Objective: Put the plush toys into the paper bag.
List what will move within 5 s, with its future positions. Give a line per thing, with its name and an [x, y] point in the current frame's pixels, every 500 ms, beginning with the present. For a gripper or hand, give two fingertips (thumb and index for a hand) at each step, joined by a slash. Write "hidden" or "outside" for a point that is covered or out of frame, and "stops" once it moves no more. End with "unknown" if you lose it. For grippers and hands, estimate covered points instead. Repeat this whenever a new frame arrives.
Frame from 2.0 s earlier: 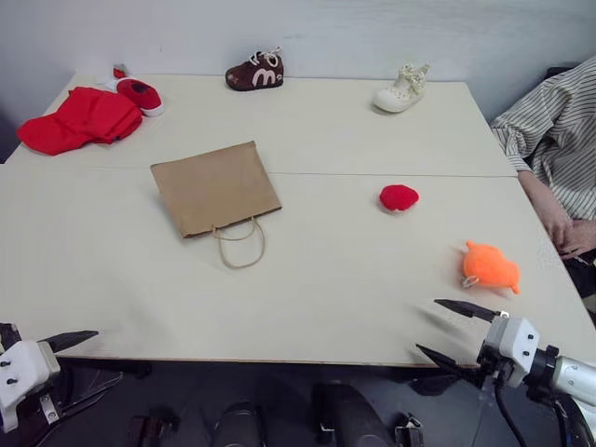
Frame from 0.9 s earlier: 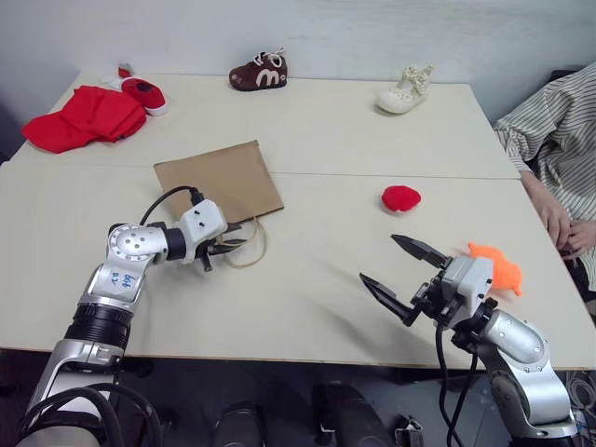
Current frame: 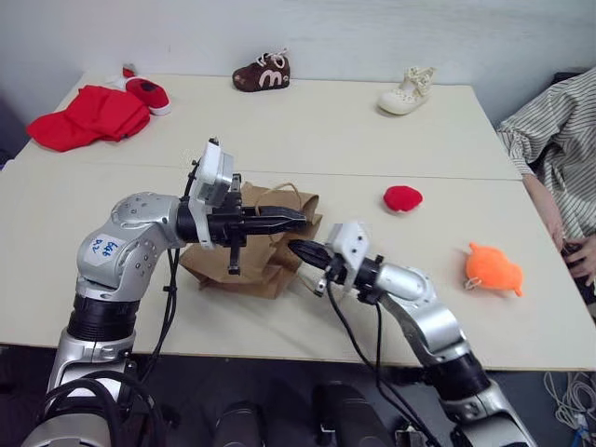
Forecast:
brown paper bag: [253, 240] [259, 245] [261, 242] [269, 244] [262, 243] [261, 241] [257, 236] [255, 229] [261, 244] stops
orange plush toy: [493, 269] [489, 266] [494, 270] [501, 276] [491, 268] [492, 265] [415, 253] [292, 235] [291, 253] [285, 255] [277, 255]
left gripper: [305, 217]/[306, 222] [293, 170]/[294, 173] [278, 167]/[279, 171] [306, 195]/[306, 198] [311, 202]/[312, 205] [305, 202]/[306, 206] [303, 196]/[304, 200] [312, 192]/[313, 196] [309, 193]/[310, 196] [301, 189]/[302, 193] [292, 183]/[292, 187]
right gripper: [289, 243]/[288, 246] [274, 262]/[273, 264] [332, 267]/[321, 276] [467, 263]/[429, 290] [526, 281]/[479, 305] [504, 265]/[480, 283] [416, 248]/[401, 263] [286, 226]/[278, 244] [280, 240]/[271, 267] [366, 244]/[343, 272] [494, 255]/[455, 279]
human hand on the left: [562, 230]/[561, 250] [576, 235]/[571, 260] [577, 240]/[572, 263] [590, 244]/[584, 268] [574, 237]/[570, 260] [577, 237]/[573, 261] [578, 235]/[573, 260] [579, 234]/[574, 259] [574, 231]/[569, 256] [571, 229]/[566, 253] [568, 226]/[563, 250]
human hand on the right: [567, 241]/[565, 261] [571, 245]/[562, 264] [574, 251]/[569, 278] outside [566, 253]/[569, 279] [575, 257]/[576, 284] [575, 257]/[577, 283] [576, 256]/[581, 282] [570, 251]/[575, 278] [567, 249]/[573, 275] [564, 247]/[571, 272]

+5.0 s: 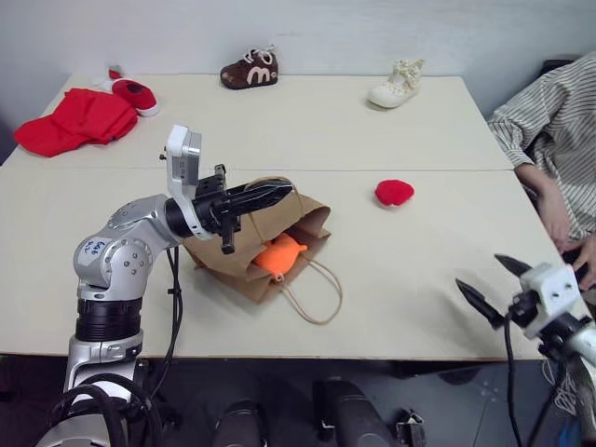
brown paper bag: [260, 244] [261, 243] [257, 239] [256, 237] [253, 226] [257, 227] [253, 230] [261, 229] [273, 218] [267, 216] [269, 216]
orange plush toy: [277, 255] [277, 255] [275, 254] [273, 255] [271, 243] [273, 240] [267, 241] [271, 237] [280, 215] stops
red plush toy: [394, 193] [389, 199] [368, 215] [311, 229] [270, 212] [272, 212] [269, 215] [273, 218] hidden hidden hidden
left gripper: [292, 183]/[292, 187] [295, 169]/[296, 173] [284, 151]/[285, 155] [286, 145]/[287, 149] [298, 146]/[299, 150] [289, 145]/[290, 149] [289, 153]/[290, 156] [281, 147]/[282, 150] [248, 129]/[251, 135] [234, 147]/[244, 165] [202, 174]/[217, 207]
right gripper: [494, 255]/[455, 279] [424, 195]/[400, 220] [381, 211]/[374, 224] [316, 225]/[315, 234] [272, 209]/[268, 219] [308, 202]/[295, 232] [334, 263]/[321, 281] [316, 242]/[314, 246] [346, 172]/[343, 175] [360, 172]/[356, 175] [377, 194]/[371, 195]

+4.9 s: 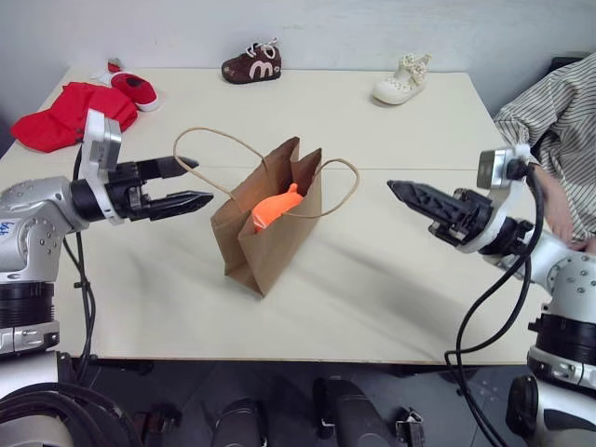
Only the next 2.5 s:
brown paper bag: [268, 216] [271, 216] [274, 213] [286, 212] [293, 239] [298, 266]
orange plush toy: [277, 213] [278, 212] [278, 209] [288, 206] [294, 232] [298, 261]
left gripper: [199, 164]/[213, 196] [215, 215]/[231, 252] [234, 216]/[264, 247] [249, 216]/[267, 226] [248, 226]/[259, 238] [238, 234]/[238, 256]
right gripper: [393, 182]/[386, 183] [312, 243]/[310, 246] [272, 251]/[271, 254] [297, 265]/[296, 269] [365, 266]/[362, 273] [426, 256]/[418, 276]

